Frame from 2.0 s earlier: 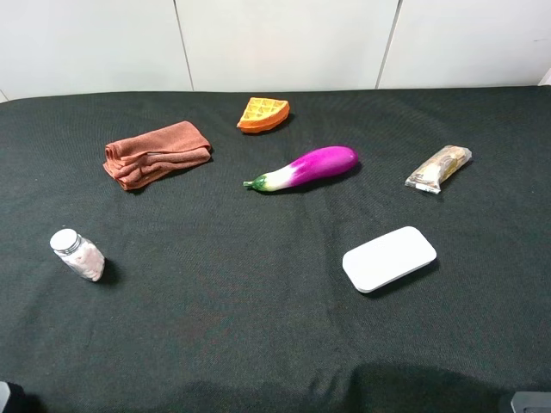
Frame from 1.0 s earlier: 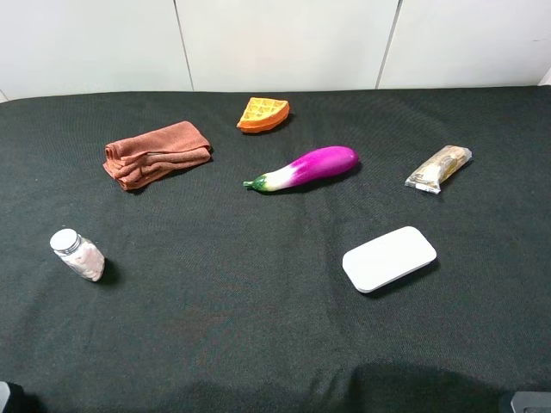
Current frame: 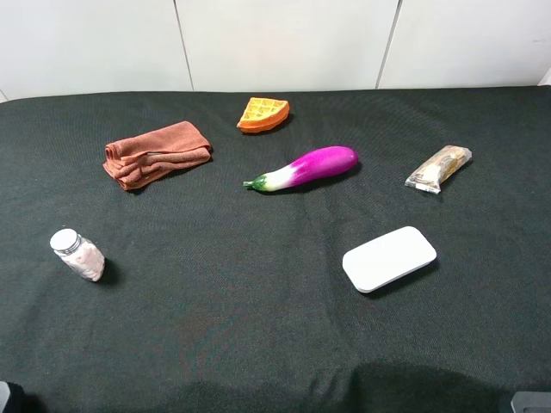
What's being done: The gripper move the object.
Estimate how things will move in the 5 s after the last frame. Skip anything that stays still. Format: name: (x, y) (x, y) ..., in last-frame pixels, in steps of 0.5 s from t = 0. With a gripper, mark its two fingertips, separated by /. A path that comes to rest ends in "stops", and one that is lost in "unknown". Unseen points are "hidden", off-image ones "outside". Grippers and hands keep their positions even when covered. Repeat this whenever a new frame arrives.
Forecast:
black robot gripper: outside outside outside (0, 241)/(8, 260) (0, 239)/(23, 258) (0, 246)/(26, 266) (3, 245)/(45, 264) (15, 244)/(67, 263) (36, 249)/(84, 270) (48, 251)/(93, 273) (56, 256)/(99, 278)

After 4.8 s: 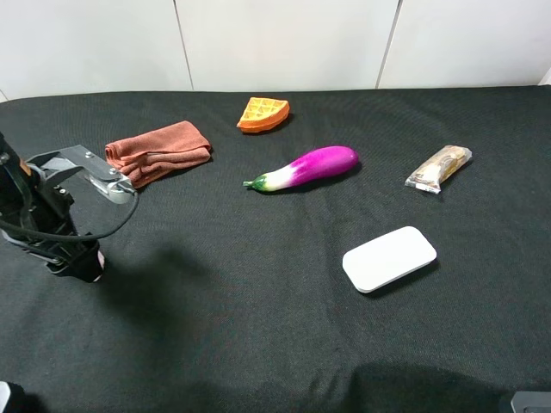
black robot gripper: (54, 256)/(98, 277) (58, 258)/(101, 279) (59, 258)/(102, 280) (59, 257)/(102, 279) (59, 257)/(102, 278) (62, 256)/(105, 278) (65, 258)/(106, 279) (66, 261)/(107, 283) (69, 265)/(106, 284) (75, 270)/(100, 279) (83, 265)/(106, 269)

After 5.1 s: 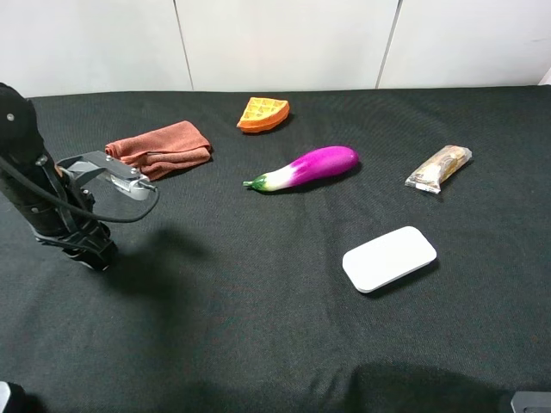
small glass jar with silver lid: (85, 246) (91, 205) (95, 152) (100, 132) (100, 127) (90, 124) (110, 125) (144, 137) (164, 152) (172, 163) (173, 169)
black robot gripper: (84, 264)/(108, 268) (86, 219)/(115, 223) (88, 162)/(120, 165) (93, 145)/(127, 145) (94, 142)/(128, 141) (84, 137)/(117, 139) (104, 137)/(135, 139) (138, 148)/(164, 151) (157, 163)/(183, 167) (164, 174)/(190, 179) (165, 180)/(191, 186)

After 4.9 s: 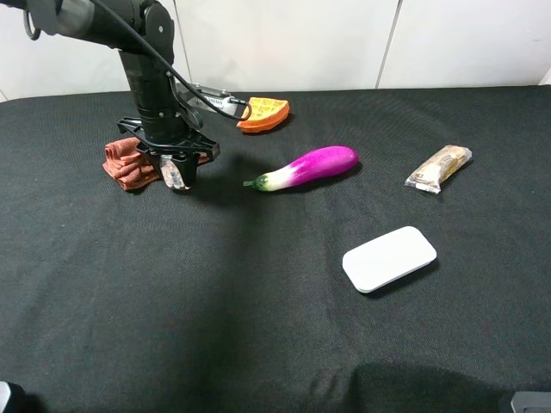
black robot gripper: (165, 180)/(191, 186) (166, 179)/(191, 186) (166, 179)/(192, 185) (165, 177)/(197, 185) (161, 172)/(209, 184) (160, 171)/(214, 185) (159, 155)/(213, 170) (135, 112)/(195, 131) (64, 78)/(136, 99) (0, 92)/(39, 114) outside

